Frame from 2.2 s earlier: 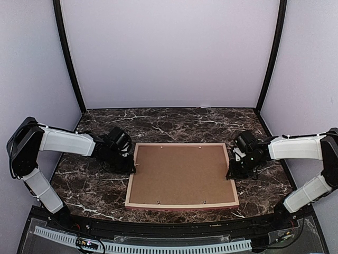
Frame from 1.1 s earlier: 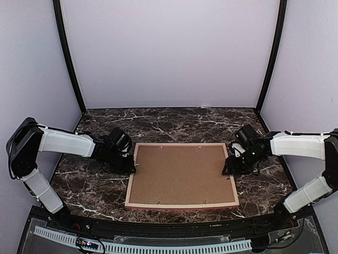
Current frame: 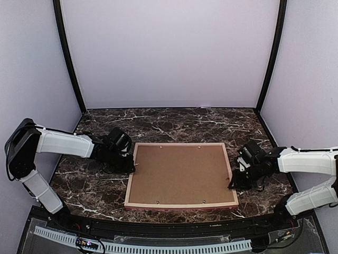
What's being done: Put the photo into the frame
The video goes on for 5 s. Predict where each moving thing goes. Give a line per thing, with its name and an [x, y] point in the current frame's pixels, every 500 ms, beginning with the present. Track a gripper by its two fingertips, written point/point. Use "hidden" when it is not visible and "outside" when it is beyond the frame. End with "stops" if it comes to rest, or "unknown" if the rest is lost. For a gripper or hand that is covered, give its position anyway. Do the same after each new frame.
pink picture frame with sunset photo: [181, 174] [170, 166] [166, 162] [168, 162] [168, 163] [167, 166] [165, 164] [163, 156] [158, 149] [147, 147] [141, 144]
robot's left gripper: [130, 170]/[134, 170] [121, 158]/[131, 158] [131, 143]/[148, 147] [160, 168]/[172, 186] [168, 178]/[175, 200] [165, 179]/[170, 195] [163, 182]/[165, 191] [161, 171]/[162, 176] [160, 154]/[162, 161] [148, 135]/[149, 142] [138, 129]/[140, 135]
robot's right gripper: [229, 187]/[235, 187] [217, 174]/[221, 174] [214, 170]/[217, 170] [216, 169]/[219, 169] [216, 169]/[220, 169] [217, 169]/[220, 169] [214, 165]/[221, 165] [214, 136]/[225, 136] [215, 119]/[227, 119] [220, 107]/[233, 103] [211, 125]/[219, 115]

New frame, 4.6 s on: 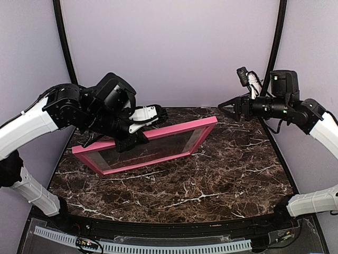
pink picture frame with sunset photo: [146, 147] [140, 144] [135, 140] [136, 135] [139, 138] [143, 145] [150, 156] [157, 162] [165, 169] [167, 170] [167, 170]
robot's left gripper: [145, 134]/[147, 140] [138, 128]/[140, 133] [130, 112]/[132, 115] [128, 99]/[131, 99] [122, 110]/[124, 107] [118, 126]/[122, 121] [119, 153]/[125, 143] [126, 171]/[134, 161] [133, 181]/[144, 172] [117, 180]/[133, 174] [117, 146]/[134, 143]
robot's right gripper: [219, 107]/[230, 103] [210, 126]/[218, 115] [211, 119]/[221, 111] [211, 116]/[223, 111] [212, 116]/[224, 112] [212, 121]/[224, 117] [210, 124]/[222, 121] [210, 138]/[223, 137] [211, 153]/[225, 154] [208, 174]/[222, 172] [201, 207]/[215, 200]

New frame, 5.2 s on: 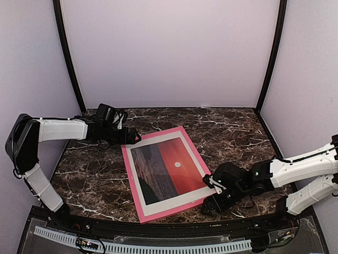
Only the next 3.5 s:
pink picture frame with sunset photo: [167, 170] [166, 169] [166, 164] [164, 163] [173, 165] stops
robot's left gripper: [125, 140]/[140, 139] [134, 133]/[149, 133] [128, 136]/[142, 134] [119, 151]/[130, 148] [124, 175]/[136, 173] [110, 146]/[128, 145] [83, 120]/[104, 120] [77, 120]/[99, 123]
robot's right gripper: [202, 212]/[216, 206] [197, 203]/[212, 198] [201, 181]/[217, 181] [203, 161]/[218, 163] [202, 142]/[217, 144] [215, 127]/[234, 126] [237, 124]/[257, 123] [242, 126]/[263, 126]

